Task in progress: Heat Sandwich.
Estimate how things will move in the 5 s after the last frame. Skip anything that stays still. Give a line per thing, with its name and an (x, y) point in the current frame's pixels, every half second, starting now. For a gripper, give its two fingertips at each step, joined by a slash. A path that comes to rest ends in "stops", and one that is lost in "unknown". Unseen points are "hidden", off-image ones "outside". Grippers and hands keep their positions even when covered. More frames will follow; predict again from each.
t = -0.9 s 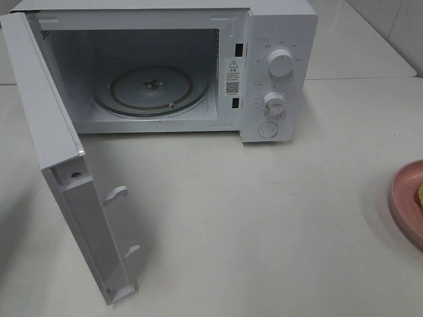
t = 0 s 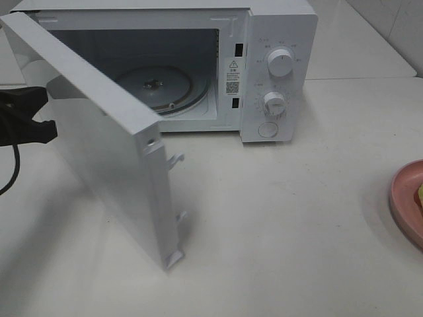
white microwave door: (96, 135) (128, 102) (135, 85) (135, 83) (135, 79) stops
black robot gripper: (56, 130)/(46, 94) (98, 119)/(84, 84) (141, 107)/(122, 75) (182, 94)/(159, 66) (228, 88)/(203, 63) (252, 88)/(228, 64) (243, 85)/(218, 63) (234, 81)/(209, 61) (223, 83)/(199, 65) (205, 104)/(188, 87) (199, 149)/(192, 126)

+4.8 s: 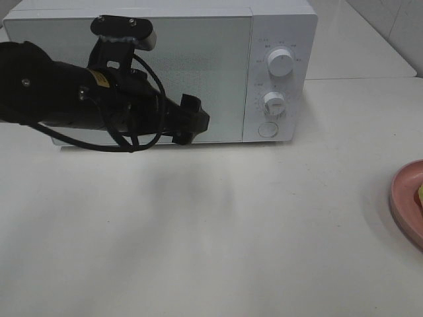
black robot gripper: (208, 122)/(200, 104) (185, 188)/(181, 160) (112, 204)/(58, 191) outside outside outside outside outside outside outside outside

